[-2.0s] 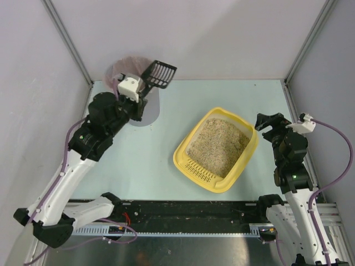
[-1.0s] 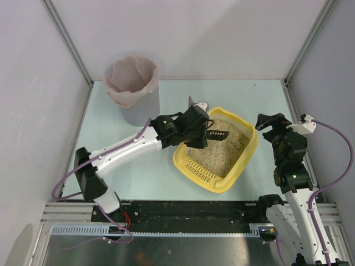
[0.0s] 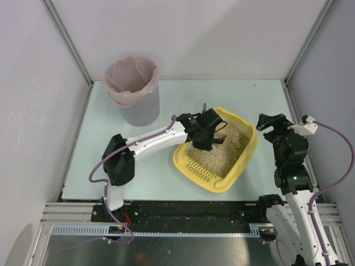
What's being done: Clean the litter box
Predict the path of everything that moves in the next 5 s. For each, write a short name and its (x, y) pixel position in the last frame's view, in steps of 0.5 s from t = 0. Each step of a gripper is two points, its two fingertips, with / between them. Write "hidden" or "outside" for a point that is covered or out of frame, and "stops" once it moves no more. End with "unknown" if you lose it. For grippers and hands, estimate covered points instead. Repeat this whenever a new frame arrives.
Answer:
black slotted litter scoop: (212, 141) (214, 139) (214, 138) (214, 137) (213, 135) (212, 133) (211, 133) (211, 132) (213, 134) (216, 138) (217, 141)
robot's left gripper: (205, 150)/(209, 151) (205, 152)/(208, 153) (205, 152)/(208, 153) (205, 154)/(208, 155) (204, 156)/(207, 157) (202, 154)/(205, 155) (200, 152)/(203, 154) (198, 152)/(202, 153) (199, 153)/(202, 154) (199, 155)/(202, 157) (196, 159)/(199, 161)

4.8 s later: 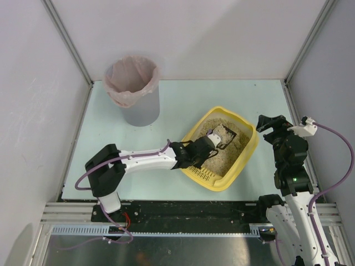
black slotted litter scoop: (217, 141) (216, 142) (215, 144) (216, 146) (214, 146) (213, 145) (214, 147) (215, 149) (217, 150) (217, 151) (214, 148)
robot's left gripper: (199, 158)/(201, 160) (194, 159)/(197, 162) (193, 158)/(196, 161) (192, 160)/(195, 163) (191, 161)/(194, 164) (190, 159)/(193, 162) (190, 160)/(193, 163) stops

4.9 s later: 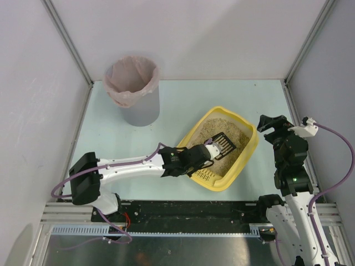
black slotted litter scoop: (216, 150) (203, 134) (185, 103) (167, 70) (158, 60) (140, 65) (133, 67) (130, 67) (131, 63) (142, 69) (158, 80)
robot's left gripper: (191, 163)/(194, 166) (185, 156)/(188, 159) (167, 128)/(170, 130) (151, 91)/(155, 92) (156, 87)/(160, 86) (145, 90)/(146, 88) (144, 87)/(142, 84) (141, 88)/(139, 86) (143, 88)/(141, 85) (133, 81)/(135, 79) (147, 108)/(151, 108)

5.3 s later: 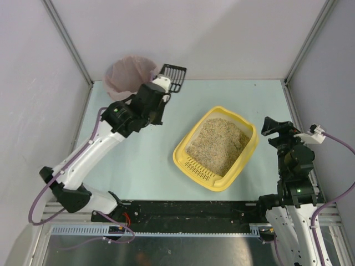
black slotted litter scoop: (169, 86) (193, 115) (208, 138) (212, 142) (214, 137) (216, 135) stops
robot's left gripper: (156, 113)/(160, 114) (182, 142)/(186, 144) (192, 157)/(196, 159) (200, 159)/(203, 161) (200, 152)/(204, 153) (202, 151)/(206, 153) (201, 151)/(204, 152) (200, 151)/(204, 153) (198, 153)/(202, 155) (198, 152)/(201, 154) (198, 156)/(201, 157)

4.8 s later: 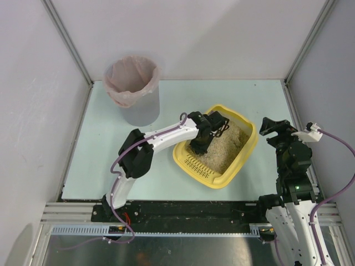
black slotted litter scoop: (215, 131) (218, 137) (222, 141) (223, 138) (209, 127) (190, 104) (164, 71) (155, 47) (143, 59) (135, 64) (130, 60)
robot's left gripper: (197, 154)/(200, 156) (197, 159)/(200, 161) (197, 164)/(200, 166) (198, 160)/(201, 163) (187, 153)/(190, 155) (176, 134)/(180, 135) (162, 103)/(165, 103) (164, 81)/(167, 79) (157, 87)/(158, 85) (154, 79)/(153, 76) (151, 78)/(149, 75)

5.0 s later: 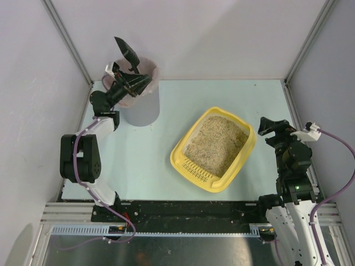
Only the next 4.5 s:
black slotted litter scoop: (130, 59) (135, 61) (131, 56) (162, 77) (190, 100) (210, 129) (218, 137) (222, 141) stops
robot's left gripper: (151, 77)/(149, 75) (152, 81)/(150, 79) (150, 85)/(151, 83) (161, 111)/(165, 112) (179, 132)/(182, 134) (192, 155)/(195, 157) (196, 161)/(199, 163) (199, 160)/(205, 164) (195, 157)/(209, 166) (200, 146)/(214, 157)

